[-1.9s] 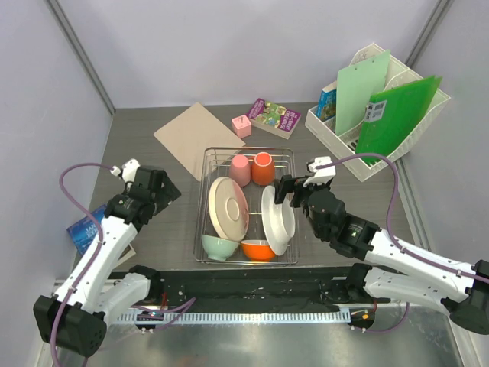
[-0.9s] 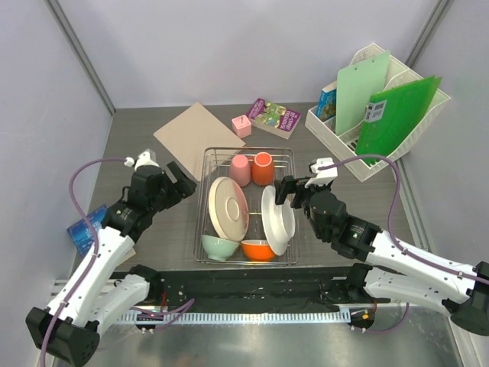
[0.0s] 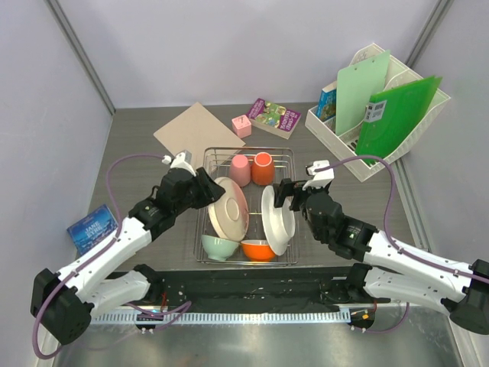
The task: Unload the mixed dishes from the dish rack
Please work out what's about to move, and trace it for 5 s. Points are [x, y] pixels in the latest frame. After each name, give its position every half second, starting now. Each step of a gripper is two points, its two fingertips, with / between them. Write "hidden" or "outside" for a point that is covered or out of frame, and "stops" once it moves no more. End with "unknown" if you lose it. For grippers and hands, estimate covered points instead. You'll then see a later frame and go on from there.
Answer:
pink and cream plate: [228, 209] [226, 207] [223, 193] [205, 172] [166, 163] [151, 162] [126, 182] [132, 178] [136, 176] stops
robot's left gripper: [214, 193]/[224, 190] [221, 191]/[223, 190] [220, 182]/[223, 181] [209, 150]/[212, 150] [167, 142]/[171, 142] [153, 144]/[155, 144] [128, 162]/[131, 162] [135, 155]/[138, 155] [137, 155]/[155, 154] [140, 130]/[163, 120] [222, 183]/[247, 181]
robot's right gripper: [275, 184]/[304, 181] [274, 185]/[303, 182] [275, 185]/[303, 181] [277, 184]/[305, 181] [279, 184]/[307, 182] [284, 182]/[312, 180] [284, 184]/[312, 182] [280, 187]/[308, 184] [280, 187]/[308, 184] [279, 187]/[306, 184] [287, 178]/[316, 177]

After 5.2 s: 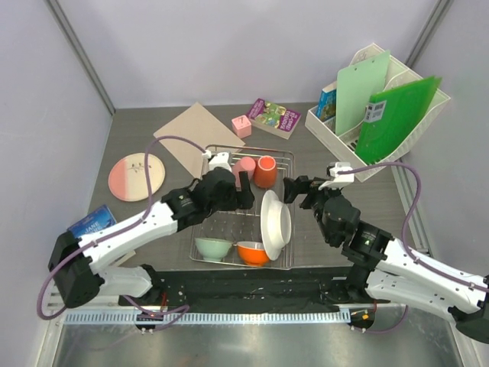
white deep plate: [276, 224] [276, 224] [277, 224] [279, 225] [277, 219] [258, 185] [206, 144] [153, 131] [133, 159] [130, 176] [132, 176]
robot's left gripper: [229, 197]/[253, 196] [245, 195]/[267, 195] [274, 209]/[279, 209] [280, 210]/[281, 210] [279, 209]/[279, 209] [269, 190]/[270, 191] [214, 137]/[216, 137] [177, 124]/[178, 124] [138, 143]/[139, 143] [144, 162]/[145, 162] [145, 162]/[146, 162]
robot's right gripper: [286, 178]/[314, 177] [282, 181]/[309, 181] [286, 181]/[313, 181] [286, 181]/[314, 181] [290, 178]/[318, 179] [295, 176]/[323, 178] [302, 175]/[330, 177] [304, 179]/[331, 181] [303, 183]/[330, 185] stops

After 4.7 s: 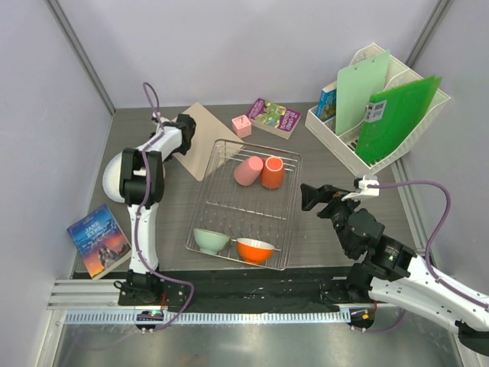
robot's left gripper: [144, 162]/[145, 162] [146, 163]/[151, 163] [137, 158]/[157, 156] [163, 123]/[190, 113] [232, 145]/[258, 148] [236, 150]/[262, 154] [243, 156]/[269, 160] [245, 156]/[271, 159] [240, 156]/[267, 158] [231, 157]/[257, 157] [230, 157]/[256, 158]
robot's right gripper: [302, 184]/[329, 187] [301, 185]/[328, 187] [300, 186]/[327, 188] [298, 187]/[325, 189] stops

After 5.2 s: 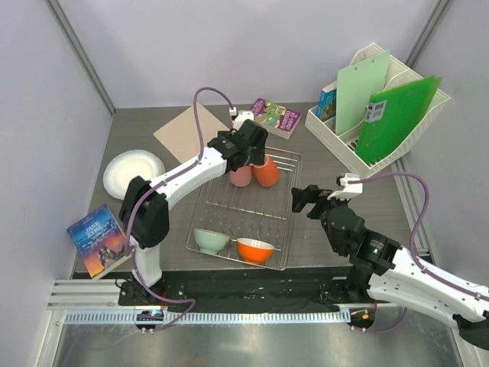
pink cup: [241, 171] [241, 171] [239, 172] [237, 174] [235, 170] [228, 150] [233, 140] [245, 144] [246, 148] [257, 147] [316, 139]
robot's left gripper: [229, 157]/[256, 157] [227, 152]/[254, 151] [223, 160]/[248, 159] [227, 164]/[246, 164] [226, 164]/[243, 164] [214, 135]/[233, 133] [228, 140]/[233, 134] [240, 135]/[235, 131] [242, 139]/[236, 134] [243, 141]/[238, 135] [198, 138]/[209, 120]
robot's right gripper: [294, 188]/[321, 190] [294, 189]/[321, 191] [295, 190]/[322, 192] [295, 190]/[322, 192] [295, 190]/[322, 192] [291, 191]/[318, 192] [289, 171]/[312, 171] [277, 156]/[289, 156] [267, 150]/[277, 148] [260, 145]/[260, 145] [330, 141]/[331, 142]

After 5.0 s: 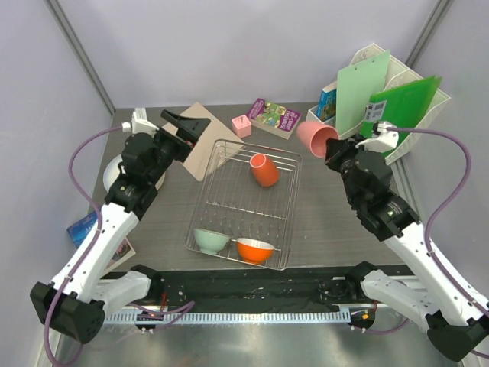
pink cup: [317, 139] [346, 158] [332, 166] stops
orange mug: [264, 170] [264, 170] [264, 170] [264, 170] [264, 170] [264, 170] [265, 170] [268, 172] [273, 175] [276, 178] [275, 180]
robot's left gripper: [198, 138]/[209, 120] [179, 184]/[195, 161] [173, 194]/[189, 171] [176, 197]/[192, 174] [177, 197]/[193, 175] [184, 186]/[206, 170] [233, 166]/[258, 160] [250, 158]/[274, 150] [254, 164]/[278, 156] [267, 166]/[293, 162] [266, 171]/[286, 169]
robot's right gripper: [330, 141]/[331, 142] [357, 166]/[358, 167] [342, 172]/[343, 173] [336, 168]/[345, 175] [337, 155]/[352, 166] [315, 139]/[330, 148] [297, 166]/[313, 171] stops

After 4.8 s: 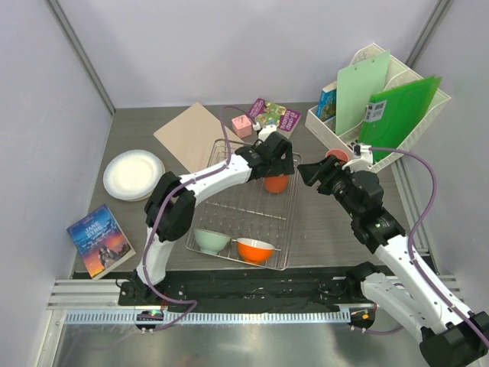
orange mug: [276, 178] [273, 184] [270, 186] [264, 167] [258, 149] [257, 152] [252, 161] [271, 177] [247, 180] [242, 182] [242, 183]
robot's left gripper: [263, 172]/[289, 169] [266, 168]/[284, 167] [259, 177]/[277, 176] [240, 160]/[249, 150] [252, 142]/[248, 133] [253, 145]/[249, 135] [256, 147]/[252, 138] [253, 140]/[253, 140] [253, 140]/[253, 140] [253, 142]/[253, 142] [229, 145]/[245, 142]
robot's right gripper: [300, 166]/[315, 171] [300, 166]/[315, 171] [307, 164]/[322, 170] [303, 170]/[319, 178] [286, 169]/[298, 174] [279, 157]/[288, 162] [278, 149]/[285, 152] [281, 149]/[290, 154] [282, 152]/[292, 157] [283, 154]/[293, 159] [286, 158]/[298, 162]

